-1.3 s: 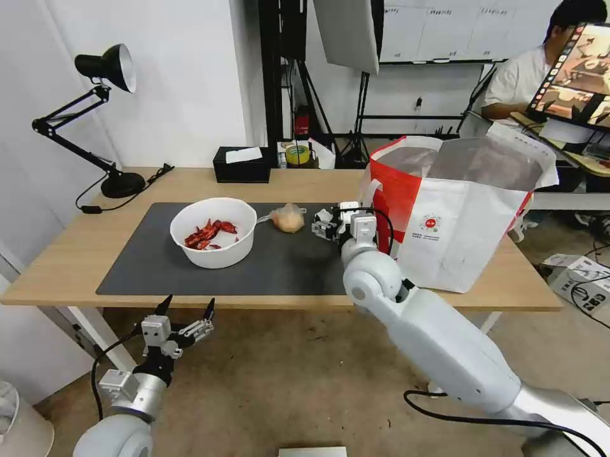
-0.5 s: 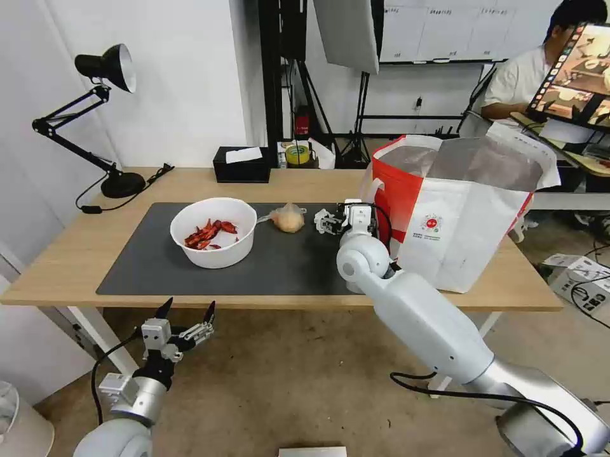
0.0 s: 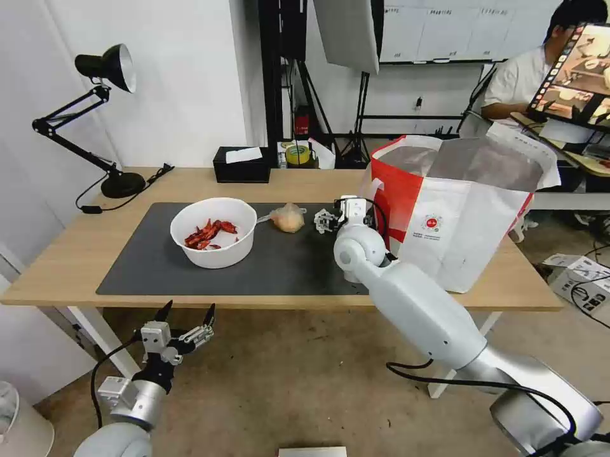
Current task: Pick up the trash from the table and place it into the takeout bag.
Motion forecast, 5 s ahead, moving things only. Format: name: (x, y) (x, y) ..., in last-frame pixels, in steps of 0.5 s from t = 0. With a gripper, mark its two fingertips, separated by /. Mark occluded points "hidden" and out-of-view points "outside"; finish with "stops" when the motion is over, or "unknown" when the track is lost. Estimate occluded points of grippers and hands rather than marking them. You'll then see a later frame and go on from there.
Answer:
crumpled white tissue: (324, 217) hidden hidden hidden hidden hidden hidden hidden hidden hidden (343, 208)
robot's right gripper: (360, 215)/(325, 215) (353, 213)/(318, 214) (350, 212)/(316, 213) (347, 213)/(314, 215) (347, 214)/(315, 218) (345, 214)/(313, 219) (341, 217)/(309, 222) (335, 220)/(315, 223) (327, 225)/(324, 226) (334, 226)/(334, 226) (345, 212)/(344, 212)

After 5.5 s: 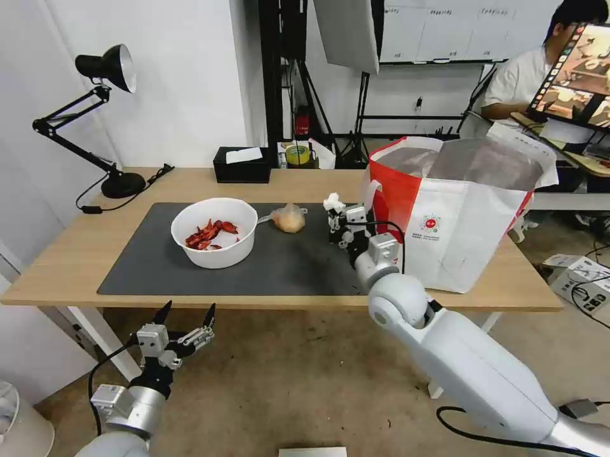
crumpled white tissue: (334, 204) (368, 157) hidden hidden hidden hidden hidden hidden hidden hidden hidden
robot's right gripper: (329, 207)/(329, 207) (363, 154)/(363, 154) (423, 121)/(423, 121) (442, 133)/(433, 134) (457, 143)/(421, 145) (447, 134)/(399, 136) (391, 179)/(349, 193) (398, 233)/(356, 247) (404, 280)/(363, 288) (403, 302)/(362, 309) (396, 295)/(355, 303)

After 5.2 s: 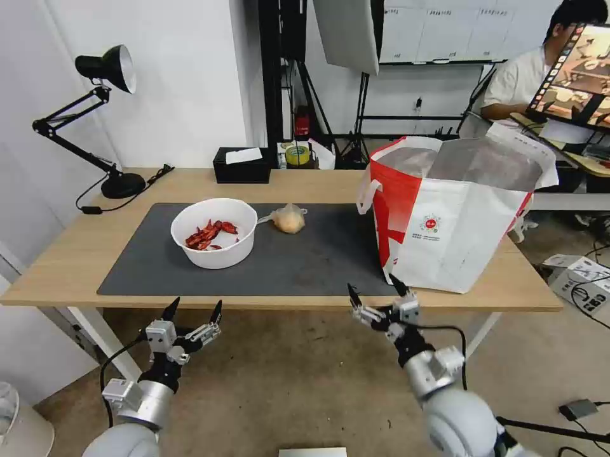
small plastic bag of food scraps: (288, 219) (288, 219) (288, 219) (288, 219) (288, 219) (287, 218) (290, 215) (297, 209) (305, 203) (339, 182) (392, 150)
robot's right gripper: (390, 277)/(350, 287) (364, 245)/(326, 258) (335, 203)/(298, 213) (314, 197)/(282, 204) (304, 205)/(273, 213) (303, 216)/(273, 225) (305, 219)/(280, 226) (299, 223)/(290, 226) (307, 213)/(305, 214) (325, 207)/(322, 208) (380, 151)/(377, 152)

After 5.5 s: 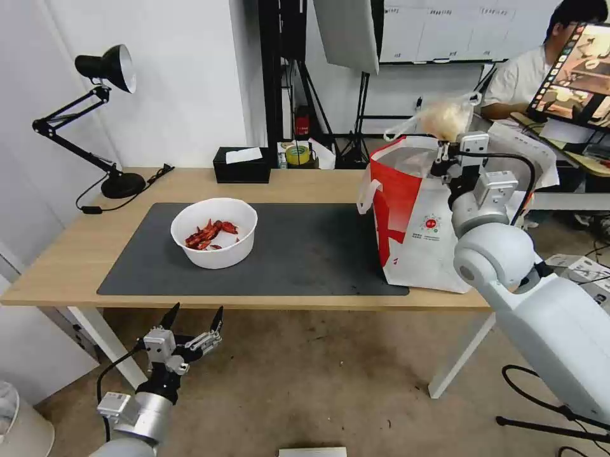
robot's left gripper: (179, 305)/(222, 308) (178, 304)/(221, 307) (178, 304)/(221, 307) (178, 303)/(220, 306) (177, 302)/(220, 305) (175, 301)/(218, 303) (174, 300)/(217, 302) (174, 300)/(217, 302) (175, 301)/(218, 303) (158, 256)/(201, 257) (159, 233)/(200, 237)
robot's right gripper: (448, 131)/(444, 131) (468, 138)/(440, 141) (478, 145)/(426, 150) (474, 146)/(421, 152) (420, 158)/(374, 170) (390, 205)/(349, 223) (388, 263)/(349, 279) (392, 293)/(353, 308) (397, 302)/(357, 315) stops

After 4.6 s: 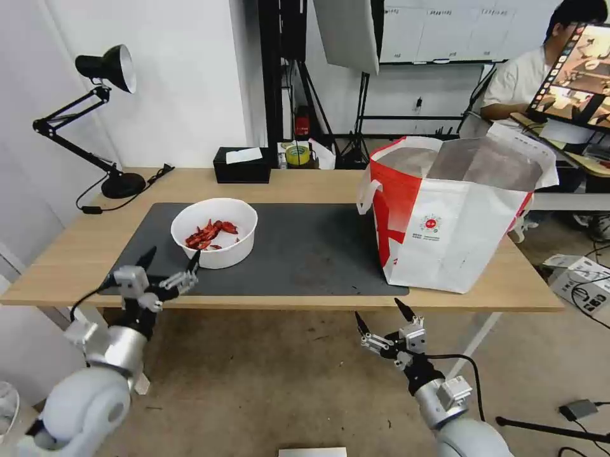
white bowl with red shells: (214, 232) (214, 232) (214, 232) (214, 232) (214, 232) (215, 232) (215, 232) (214, 230) (219, 222) (232, 205) (275, 154)
robot's left gripper: (156, 248)/(199, 250) (160, 230)/(201, 233) (146, 226)/(185, 222) (156, 233)/(191, 225) (157, 240)/(192, 230) (156, 245)/(192, 235) (159, 246)/(193, 236) (169, 246)/(187, 240) (180, 238)/(180, 238) (191, 207)/(191, 207) (234, 154)/(234, 153)

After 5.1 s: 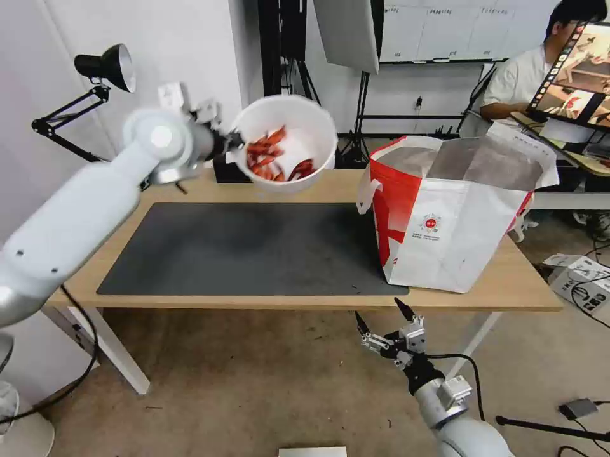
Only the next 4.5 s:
white bowl with red shells: (283, 144) (344, 105) (397, 105) (413, 117) (428, 123) (442, 147) hidden hidden hidden hidden
robot's left gripper: (244, 142)/(244, 141) (299, 103)/(300, 103) (351, 97)/(351, 97) (362, 112)/(363, 112) (380, 114)/(380, 114) (390, 139)/(390, 139) (392, 151)/(410, 151) (366, 153)/(407, 153) (327, 143)/(369, 145) (273, 165)/(309, 170)

